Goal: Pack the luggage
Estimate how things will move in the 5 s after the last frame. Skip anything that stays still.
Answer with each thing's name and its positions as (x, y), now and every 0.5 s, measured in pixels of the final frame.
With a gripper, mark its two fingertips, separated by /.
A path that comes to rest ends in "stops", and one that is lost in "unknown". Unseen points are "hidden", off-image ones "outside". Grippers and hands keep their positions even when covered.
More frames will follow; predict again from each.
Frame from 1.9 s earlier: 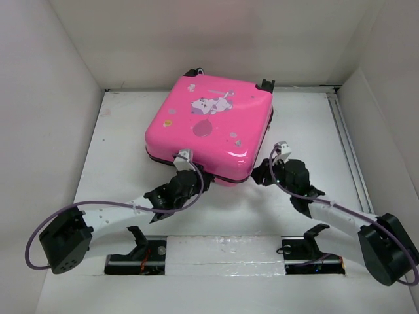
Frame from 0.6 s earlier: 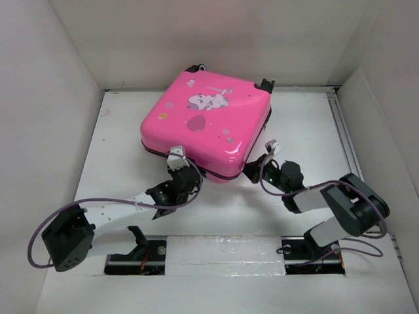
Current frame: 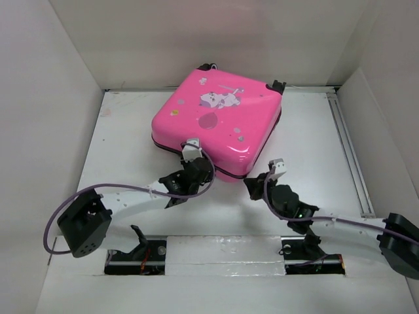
pink suitcase: (218, 122) (230, 120) (235, 123) (235, 126) (236, 126) (222, 126) (226, 129) (227, 130) (227, 130) (228, 129) (216, 120)
robot's left gripper: (200, 166)/(208, 165) (190, 162)/(204, 160) (150, 134)/(168, 120) (159, 90)/(171, 77) (185, 100)/(197, 91) (158, 134)/(170, 122) (156, 156)/(170, 144) (160, 159)/(170, 151) (164, 169)/(173, 163) (169, 164)/(175, 161) (156, 165)/(166, 155)
robot's right gripper: (242, 181)/(242, 181) (220, 183)/(220, 183) (225, 190)/(225, 190) (241, 185)/(241, 185) (273, 159)/(274, 159) (270, 139)/(271, 139) (275, 124)/(280, 126) (287, 157)/(287, 157) (277, 175)/(281, 176) (261, 175)/(266, 175) (247, 166)/(250, 166)

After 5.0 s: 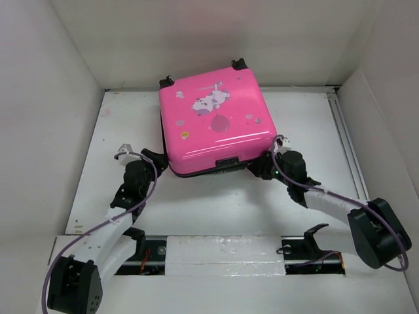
robot's left gripper: (156, 165)/(166, 155) (158, 162)/(166, 154) (158, 160)/(166, 153) (159, 160)/(166, 153) (163, 159)/(169, 153) (160, 153)/(164, 148) (161, 150)/(166, 146) (182, 162)/(186, 160) (198, 172)/(207, 169) (198, 170)/(207, 165) (200, 167)/(205, 162)
robot's right gripper: (246, 166)/(250, 166) (259, 163)/(261, 163) (272, 154)/(278, 153) (263, 156)/(268, 154) (265, 151)/(265, 151) (258, 160)/(258, 160) (252, 171)/(252, 171) (248, 175)/(248, 175) (249, 176)/(249, 176) (244, 177)/(251, 174) (241, 173)/(246, 171)

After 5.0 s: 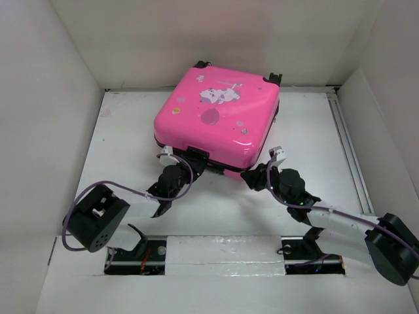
pink suitcase: (218, 118) (218, 118) (221, 118) (222, 122) (224, 126) (225, 127) (225, 127) (225, 127) (220, 122) (213, 127) (212, 129)
robot's left gripper: (200, 165)/(205, 162) (203, 163)/(205, 161) (209, 163)/(212, 161) (206, 169)/(209, 167) (209, 174)/(219, 172) (164, 143)/(181, 133) (141, 112)/(148, 103) (159, 126)/(164, 120) (168, 155)/(174, 150) (168, 176)/(176, 171) (158, 163)/(165, 157)
robot's right gripper: (241, 172)/(245, 171) (238, 173)/(238, 173) (230, 173)/(230, 173) (217, 176)/(217, 176) (217, 180)/(217, 180) (219, 186)/(225, 181) (273, 126)/(273, 126) (282, 134)/(282, 134) (266, 103)/(266, 103) (249, 87)/(256, 88) (268, 153)/(268, 153)

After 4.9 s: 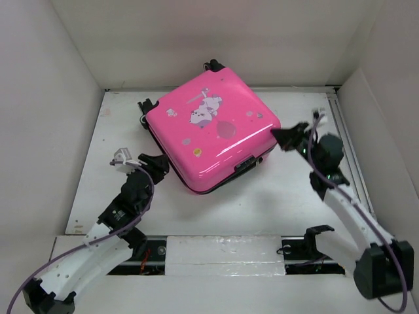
pink suitcase: (212, 129) (212, 129) (212, 129) (212, 128) (213, 129) (223, 131) (238, 128) (245, 134) (248, 141) (248, 143) (223, 133)
robot's left gripper: (158, 161)/(165, 155) (164, 171)/(171, 166) (167, 170)/(173, 165) (165, 170)/(170, 166) (171, 176)/(176, 173) (180, 178)/(184, 176) (187, 170)/(192, 168) (172, 141)/(186, 129) (176, 122)/(185, 107) (183, 112)/(185, 102) (154, 126)/(155, 115)
robot's right gripper: (271, 128)/(271, 128) (264, 163)/(268, 163) (256, 164)/(260, 163) (253, 160)/(255, 159) (251, 162)/(251, 162) (230, 187)/(230, 187) (202, 186)/(202, 186) (217, 197)/(217, 197) (231, 212)/(231, 212) (230, 212)/(230, 212) (239, 196)/(239, 196)

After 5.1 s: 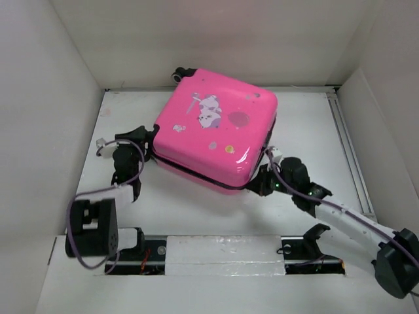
pink suitcase: (215, 130) (207, 129) (208, 130) (217, 125) (235, 117) (240, 116) (242, 116) (243, 116) (243, 117) (243, 117) (238, 118)
robot's left gripper: (142, 138)/(143, 127) (129, 138)/(134, 127) (131, 148)/(136, 137) (151, 152)/(157, 143) (183, 146)/(192, 141) (202, 150)/(210, 145) (160, 119)/(172, 104) (167, 113)/(172, 97) (171, 104)/(174, 90) (174, 99)/(175, 88) (172, 101)/(173, 92)
robot's right gripper: (245, 184)/(245, 184) (242, 185)/(242, 185) (229, 194)/(229, 194) (244, 165)/(244, 165) (236, 162)/(236, 162) (215, 170)/(215, 170) (224, 176)/(224, 176) stops

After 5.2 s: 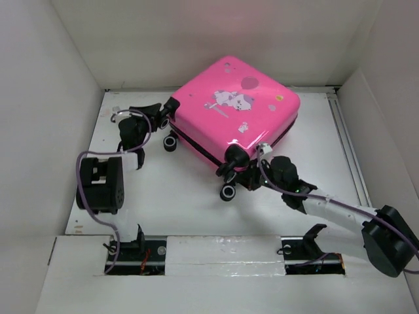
pink suitcase: (232, 119) (222, 116) (228, 114) (230, 112) (233, 115) (238, 116) (243, 116) (246, 116) (243, 114) (242, 116) (242, 118)
robot's left gripper: (160, 113)/(161, 104) (156, 138)/(158, 132) (183, 142)/(186, 139) (180, 137)/(183, 135) (191, 149)/(196, 146) (204, 162)/(215, 160) (219, 158)/(230, 155) (222, 156)/(233, 153) (214, 150)/(225, 146) (214, 157)/(228, 153) (185, 153)/(191, 151)
robot's right gripper: (234, 176)/(234, 176) (245, 162)/(245, 162) (218, 160)/(218, 160) (203, 156)/(203, 156) (218, 166)/(218, 166) (217, 173)/(217, 173) (225, 168)/(225, 168) (215, 169)/(215, 169) (202, 162)/(202, 162) (192, 185)/(198, 183) (201, 201)/(210, 195)

